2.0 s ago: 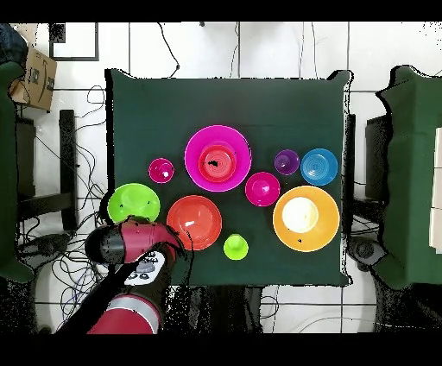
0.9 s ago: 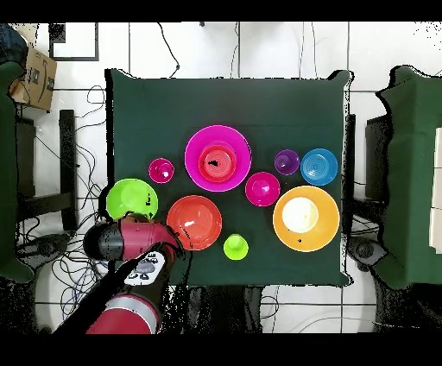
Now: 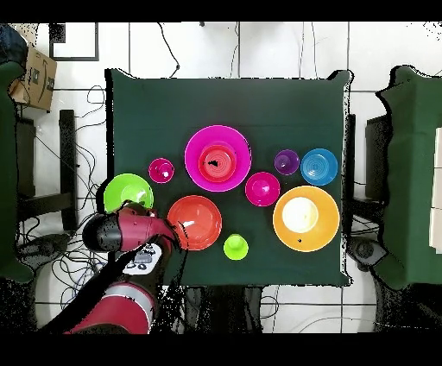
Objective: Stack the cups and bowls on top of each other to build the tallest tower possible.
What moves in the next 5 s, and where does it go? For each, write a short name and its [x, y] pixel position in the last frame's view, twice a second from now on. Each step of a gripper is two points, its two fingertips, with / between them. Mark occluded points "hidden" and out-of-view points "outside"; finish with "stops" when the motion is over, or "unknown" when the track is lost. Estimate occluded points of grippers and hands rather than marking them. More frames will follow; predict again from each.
green bowl: [128, 196] [127, 193] [123, 187] [121, 184] [124, 178] [138, 177] [159, 174] [180, 174] [187, 179] [187, 176] [188, 162]
gripper: [145, 201]/[156, 206] [144, 198]/[151, 201] [140, 194]/[145, 196] [138, 192]/[142, 194] [142, 186]/[142, 186] [163, 188]/[163, 188] [184, 189]/[184, 189] [205, 187]/[205, 187] [212, 190]/[212, 190] [211, 184]/[211, 184] [213, 170]/[213, 170]

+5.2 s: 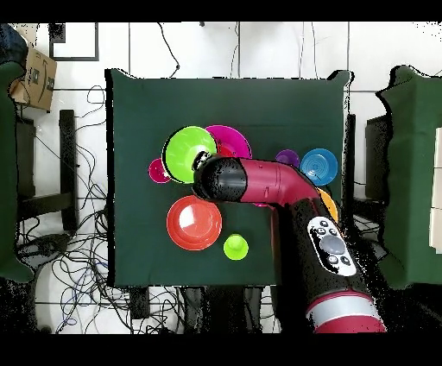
green bowl: [189, 155] [193, 146] [197, 155] [199, 158] [204, 158] [206, 162] [209, 165] [211, 164] [212, 164] [216, 164] [220, 164]
gripper: [214, 165]/[214, 165] [217, 154]/[217, 154] [220, 161]/[220, 161] [223, 164]/[223, 164] [228, 164]/[228, 164] [229, 169]/[229, 169] [230, 173]/[230, 173] [231, 172]/[231, 172] [232, 171]/[232, 171] [237, 170]/[237, 170] [238, 166]/[238, 166]

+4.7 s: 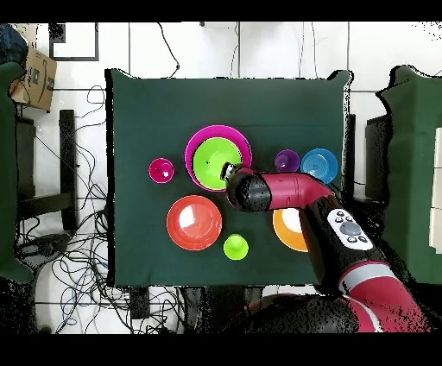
gripper: [237, 168]/[237, 168] [232, 167]/[241, 169] [229, 168]/[241, 171] [229, 168]/[241, 171] [233, 166]/[245, 169] [239, 162]/[252, 165] [240, 164]/[253, 167] [246, 163]/[259, 167] [258, 170]/[271, 175] [255, 168]/[268, 172] [251, 169]/[264, 173]

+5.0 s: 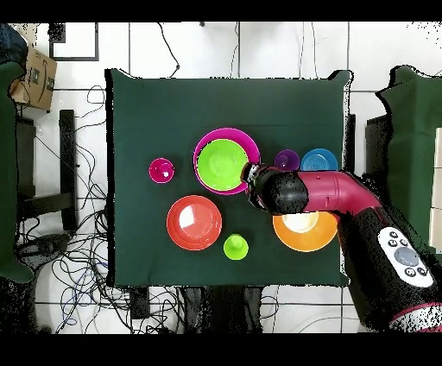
green cup: [235, 247] [235, 247] [235, 247] [235, 247] [235, 247] [235, 247] hidden hidden [235, 247] [240, 247] [245, 246]
gripper: [251, 169]/[264, 173] [256, 165]/[270, 170] [255, 162]/[269, 166] [240, 165]/[254, 168] [213, 181]/[228, 183] [202, 198]/[216, 199] [208, 209]/[221, 210] [211, 217]/[224, 218] [206, 228]/[219, 231] [211, 237]/[223, 241] [215, 240]/[227, 244]

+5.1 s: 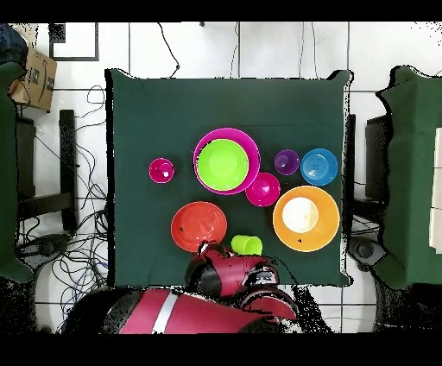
large red bowl: [199, 227] [205, 232] [203, 229] [198, 220] [198, 220] [198, 221] [201, 227] [200, 232] [200, 225] [197, 216] [192, 212]
green cup: [247, 246] [259, 243] [260, 240] stops
gripper: [215, 241]/[227, 245] [212, 244]/[224, 248] [212, 242]/[224, 246] [213, 231]/[225, 236] [215, 229]/[226, 234] [213, 235]/[224, 239] [210, 236]/[222, 241] [210, 236]/[221, 241] [210, 235]/[221, 240] [210, 223]/[221, 228] [206, 214]/[217, 219]

